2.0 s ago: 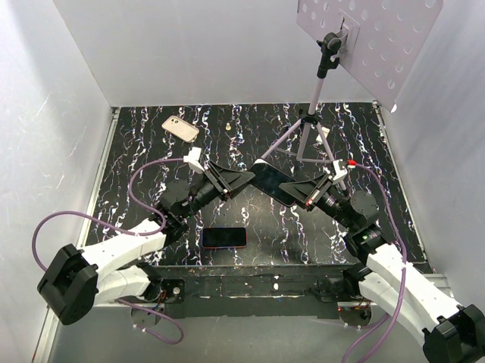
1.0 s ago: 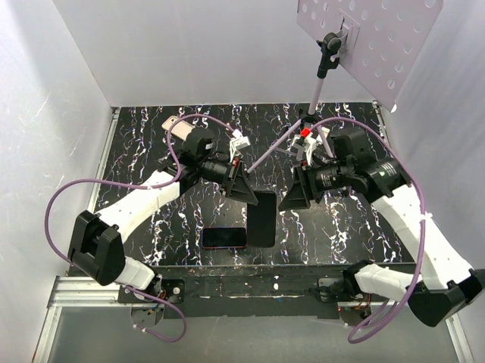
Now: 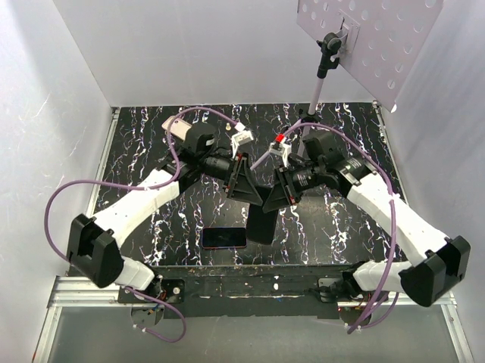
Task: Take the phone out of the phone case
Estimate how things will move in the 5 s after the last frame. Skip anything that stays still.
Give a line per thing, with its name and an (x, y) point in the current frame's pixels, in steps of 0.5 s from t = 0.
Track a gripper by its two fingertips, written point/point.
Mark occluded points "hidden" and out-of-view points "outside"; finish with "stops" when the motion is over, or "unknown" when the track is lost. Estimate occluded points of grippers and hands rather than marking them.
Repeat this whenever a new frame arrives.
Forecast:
purple-edged smartphone: (263, 216) (283, 193) (282, 188) (282, 190) (283, 190) (282, 188) (279, 183) (277, 183) (281, 182) (285, 180) (290, 173)
black phone case: (263, 216) (283, 193) (282, 188) (282, 190) (283, 190) (282, 188) (279, 183) (277, 183) (281, 182) (285, 180) (290, 173)
robot's left gripper: (261, 194)/(261, 202) (245, 190)/(249, 193) (259, 200)/(259, 201) (257, 204)/(257, 205) (257, 207)/(257, 207) (257, 211)/(257, 212) (254, 202)/(245, 224) (260, 203)/(257, 207) (261, 207)/(258, 211) (269, 210)/(265, 213) (276, 198)/(274, 202)
robot's right gripper: (264, 209)/(265, 208) (290, 188)/(291, 188) (289, 183)/(289, 184) (287, 185)/(287, 186) (291, 184)/(289, 184) (285, 177)/(283, 178) (284, 172)/(283, 172) (281, 173)/(280, 173) (284, 175)/(283, 175) (288, 168)/(285, 168) (291, 156)/(288, 156)

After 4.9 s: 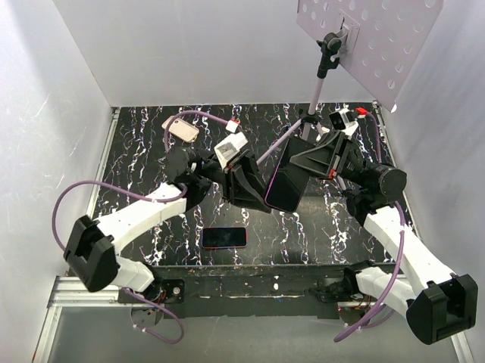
purple-edged smartphone: (290, 175) (290, 166) (289, 162) (287, 164) (290, 177) (290, 180) (291, 178) (291, 177) (290, 180) (287, 179) (274, 159)
black phone case: (290, 175) (290, 166) (289, 162) (287, 164) (290, 177) (290, 180) (291, 178) (291, 177) (290, 180) (287, 179) (274, 160)
robot's left gripper: (275, 202)/(272, 206) (275, 191)/(275, 193) (277, 181)/(277, 181) (272, 175)/(273, 176) (263, 200)/(268, 214) (269, 215)/(270, 219) (270, 204)/(271, 205) (274, 196)/(275, 196) (281, 196)/(281, 196) (280, 196)/(280, 196) (272, 174)/(272, 174)
robot's right gripper: (290, 160)/(288, 160) (290, 149)/(289, 149) (288, 144)/(286, 144) (287, 144)/(286, 145) (287, 162)/(287, 162) (287, 162)/(287, 162) (288, 160)/(288, 160) (288, 160)/(288, 160) (283, 165)/(284, 165) (279, 164)/(279, 164) (276, 188)/(279, 184)

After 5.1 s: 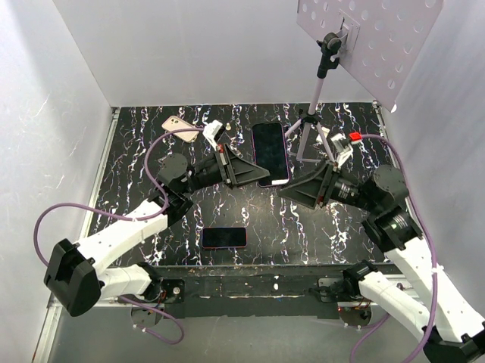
purple-edged smartphone: (271, 154) (263, 150) (260, 149) (258, 152) (232, 174) (221, 201) (225, 206) stops
black phone case: (271, 154) (263, 151) (260, 151) (259, 152) (301, 166) (314, 178) (320, 185) (322, 189) (321, 188) (300, 194) (274, 209)
robot's left gripper: (268, 171)/(267, 171) (262, 166)/(262, 166) (261, 166)/(261, 165) (260, 168)/(260, 168) (240, 187)/(240, 187) (216, 214)/(216, 213) (221, 218)/(222, 217) (233, 210)/(234, 209) (227, 224)/(237, 206) (228, 202)/(243, 186) (245, 200)/(254, 206)
robot's right gripper: (281, 191)/(283, 186) (276, 181)/(278, 180) (271, 171)/(272, 171) (272, 168)/(273, 168) (308, 178)/(310, 179) (319, 192)/(322, 192) (328, 200)/(330, 201) (330, 204)/(332, 205) (328, 203)/(331, 204) (313, 205)/(316, 206) (289, 221)/(290, 220)

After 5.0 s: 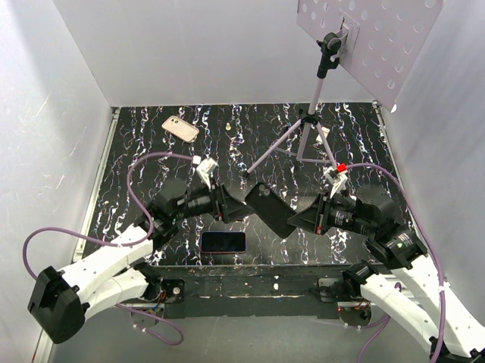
black phone case: (272, 210) (268, 199) (265, 188) (225, 170) (175, 150) (164, 146) stops
robot's left gripper: (244, 204)/(253, 209) (253, 208)/(255, 206) (260, 192)/(260, 192) (170, 148)/(170, 148) (159, 149)/(159, 149) (155, 159)/(162, 139) (192, 169)/(213, 165) (174, 150)/(196, 152) stops
robot's right gripper: (288, 219)/(290, 219) (282, 209)/(283, 208) (279, 204)/(282, 205) (309, 206)/(325, 210) (314, 213)/(329, 216) (320, 211)/(338, 215) (348, 213)/(369, 218) (368, 220)/(386, 221) (364, 215)/(383, 217) stops

